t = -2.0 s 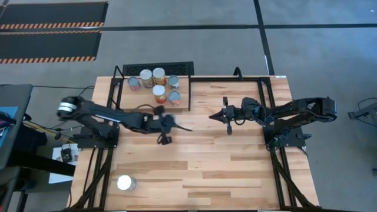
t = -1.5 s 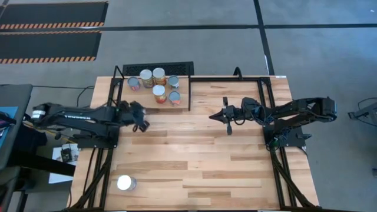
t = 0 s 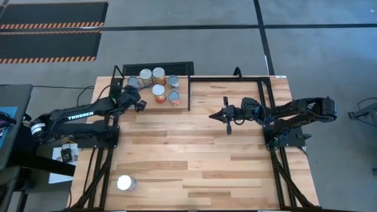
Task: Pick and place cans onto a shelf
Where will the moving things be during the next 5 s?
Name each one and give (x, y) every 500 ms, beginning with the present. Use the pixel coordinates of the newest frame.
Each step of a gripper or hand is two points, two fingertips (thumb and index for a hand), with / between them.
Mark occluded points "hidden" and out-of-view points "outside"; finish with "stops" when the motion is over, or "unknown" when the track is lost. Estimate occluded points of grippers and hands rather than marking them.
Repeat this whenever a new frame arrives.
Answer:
robot's left gripper: (135, 93)/(135, 93) (136, 93)/(136, 93) (137, 93)/(139, 94) (141, 95)/(143, 96) (139, 104)/(139, 104) (136, 101)/(136, 101) (143, 104)/(143, 104) (148, 138)/(148, 138) (138, 165)/(138, 165) (135, 175)/(135, 181) (129, 175)/(130, 184)

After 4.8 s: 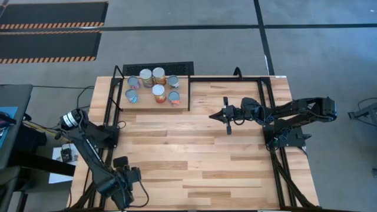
tall can with silver lid: hidden hidden hidden hidden (140, 164) (147, 136) (153, 109) (154, 92) (148, 91) (144, 92) (144, 92)
hand on the right: outside outside outside outside outside outside outside (282, 55)/(278, 57) (313, 116)/(308, 116) (327, 166)/(321, 165) (332, 203)/(326, 201)
robot's left gripper: (130, 174)/(131, 183) (126, 180)/(128, 188) (122, 183)/(125, 190) (124, 180)/(125, 182) (141, 170)/(141, 170) (159, 138)/(159, 138) (147, 111)/(147, 111) (144, 96)/(144, 96) (145, 94)/(145, 94) (146, 92)/(147, 92) (147, 90)/(149, 92)

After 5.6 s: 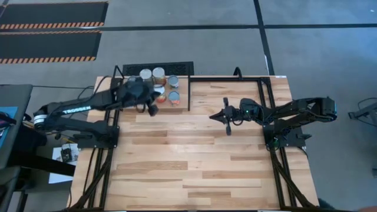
robot's left gripper: (160, 93)/(160, 93) (167, 109)/(167, 109) (167, 118)/(167, 118) (166, 119)/(166, 119) (166, 121)/(166, 121) (166, 122)/(166, 122) (166, 122)/(166, 122) (163, 119)/(163, 119) (148, 117)/(148, 117) stops
robot's right gripper: (209, 118)/(209, 117) (209, 115)/(209, 115) (214, 113)/(215, 113) (217, 113)/(217, 113) (221, 114)/(221, 113) (229, 117)/(229, 117) (236, 115)/(236, 115) (236, 114)/(236, 114) (236, 114)/(236, 114) (236, 113)/(236, 113) (237, 109)/(237, 109)

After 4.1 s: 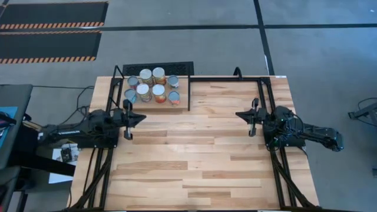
robot's right gripper: (236, 114)/(236, 114) (236, 113)/(236, 112) (237, 109)/(237, 108) stops

